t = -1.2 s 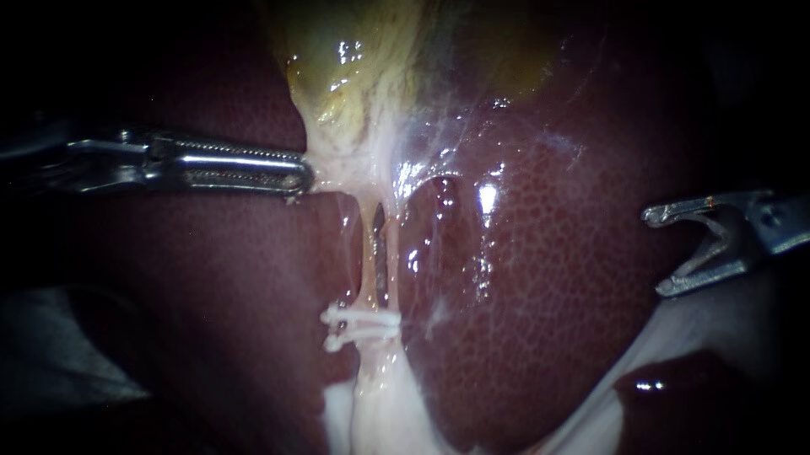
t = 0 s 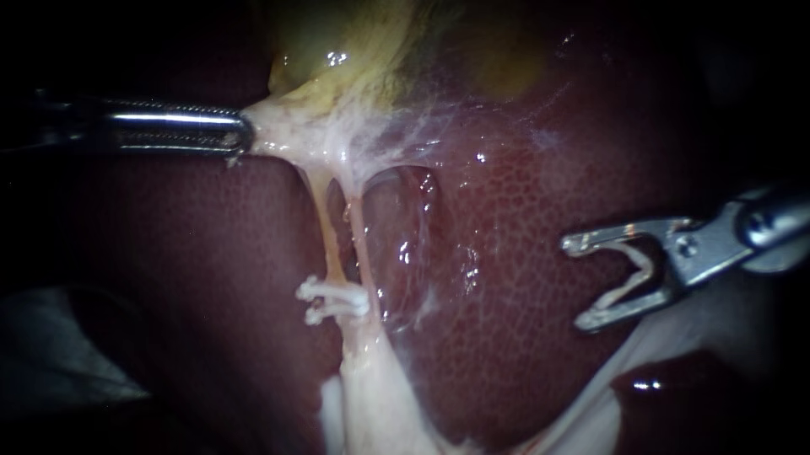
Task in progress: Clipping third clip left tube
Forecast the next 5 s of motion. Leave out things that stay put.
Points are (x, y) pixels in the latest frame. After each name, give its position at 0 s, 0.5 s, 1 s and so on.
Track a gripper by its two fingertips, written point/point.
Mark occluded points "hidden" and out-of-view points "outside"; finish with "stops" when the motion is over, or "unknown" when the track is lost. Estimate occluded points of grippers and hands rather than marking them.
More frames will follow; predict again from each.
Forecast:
white surgical clip: (615, 276) (478, 288) (391, 267) (385, 253) (392, 251) (407, 257) (405, 256) (382, 248) (365, 249) (331, 241) (320, 237)
right gripper: (564, 245)/(578, 325) (424, 255)/(432, 336) (342, 234)/(343, 311) (341, 225)/(342, 293) (347, 224)/(349, 290) (359, 229)/(362, 297) (357, 229)/(360, 296) (338, 222)/(340, 286) (320, 223)/(323, 287) (287, 218)/(289, 278) (274, 220)/(275, 269)

